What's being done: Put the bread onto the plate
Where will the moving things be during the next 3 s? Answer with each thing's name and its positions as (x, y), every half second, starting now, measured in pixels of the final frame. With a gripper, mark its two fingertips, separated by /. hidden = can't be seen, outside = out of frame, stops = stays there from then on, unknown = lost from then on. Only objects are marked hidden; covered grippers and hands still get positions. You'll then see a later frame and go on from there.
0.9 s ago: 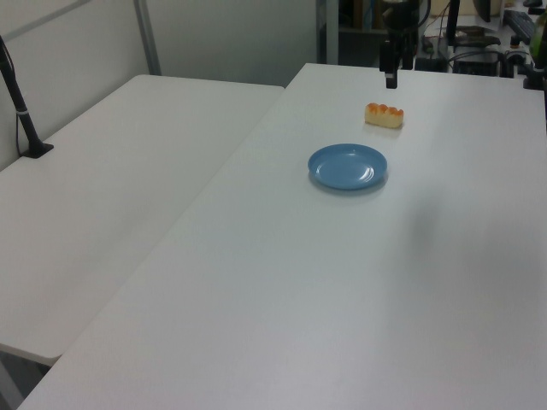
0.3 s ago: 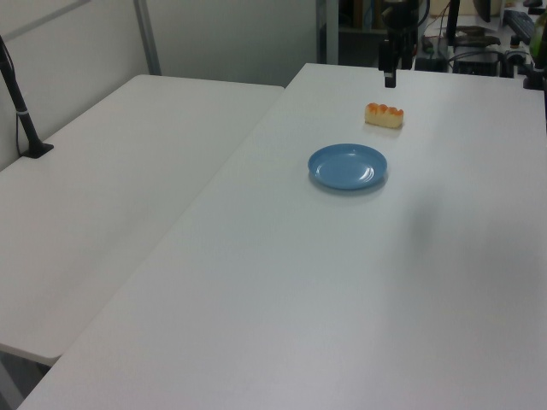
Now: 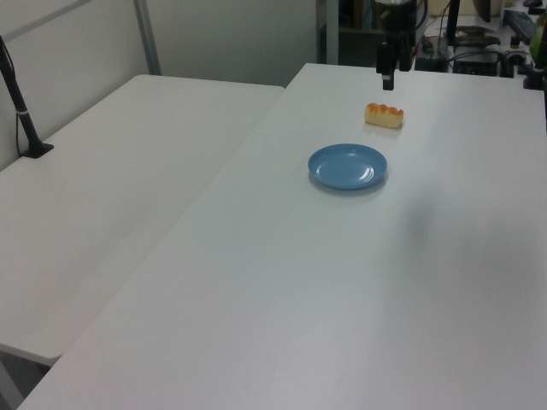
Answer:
bread loaf: (384, 115) (384, 115) (384, 115) (383, 116) (383, 113) (354, 125) (336, 154)
gripper: (404, 72)/(389, 90) (406, 68)/(392, 84) (410, 81)/(393, 97) (388, 109)/(372, 124) (384, 114)/(377, 119) (357, 122)/(351, 127) (334, 160)/(326, 166)

